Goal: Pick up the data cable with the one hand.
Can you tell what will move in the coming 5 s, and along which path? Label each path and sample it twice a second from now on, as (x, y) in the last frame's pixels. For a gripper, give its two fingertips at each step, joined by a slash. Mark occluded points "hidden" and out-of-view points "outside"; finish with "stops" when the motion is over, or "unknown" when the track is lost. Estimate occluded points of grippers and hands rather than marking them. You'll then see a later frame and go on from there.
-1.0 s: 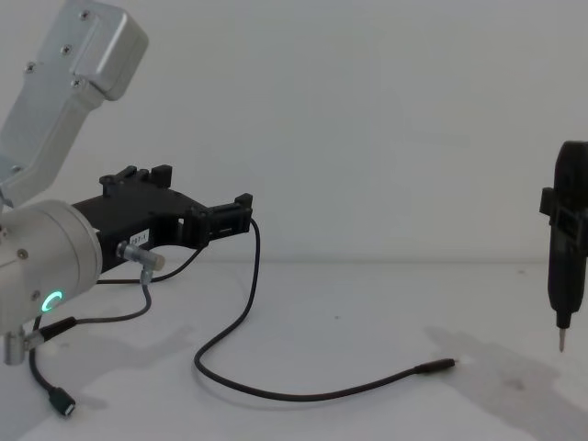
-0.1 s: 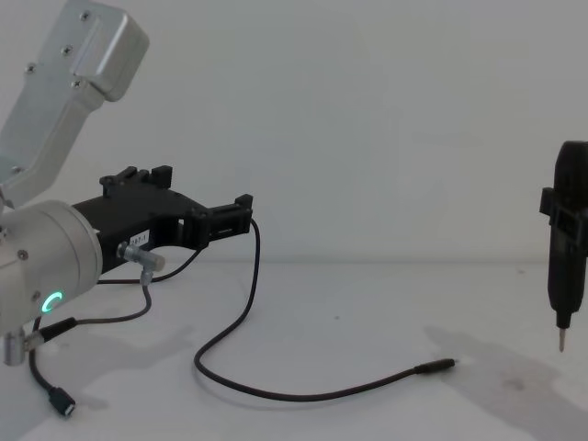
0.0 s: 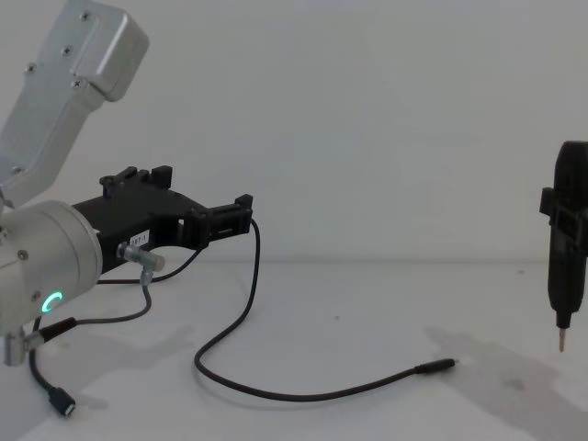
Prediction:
left gripper: (246, 212)/(164, 177) (270, 214)/(189, 175) (322, 242)/(249, 189) (352, 288)/(299, 216) (361, 320)/(318, 242) (365, 348)/(324, 271) (373, 371)/(330, 295) (381, 388)/(336, 313) (385, 395)/(336, 323) (381, 394)/(332, 329) (370, 384)/(339, 341)

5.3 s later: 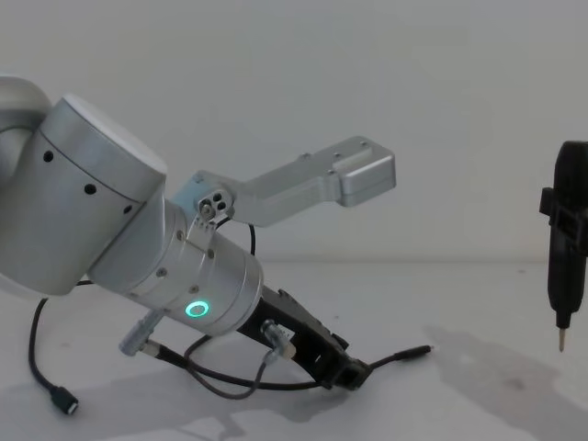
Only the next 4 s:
black data cable: (231, 313) (229, 312) (228, 310) (235, 300) (238, 289) (240, 282) stops
black voltage tester pen: (568, 242) (568, 242) (568, 232) (569, 174) (565, 97) (547, 74) (525, 84) (515, 87) (514, 90)
left gripper: (363, 378)/(343, 348) (357, 370)/(346, 351) (357, 354)/(352, 342) (373, 302)/(368, 291) (376, 259)/(370, 247) (377, 243)/(371, 232) (377, 238)/(372, 227) stops
right gripper: (554, 211)/(545, 200) (554, 211)/(545, 200) (555, 201)/(546, 190) (560, 139)/(550, 131) (563, 45)/(552, 40) (551, 11)/(540, 8) (533, 19)/(522, 17) (525, 26)/(514, 22) (524, 29)/(513, 26)

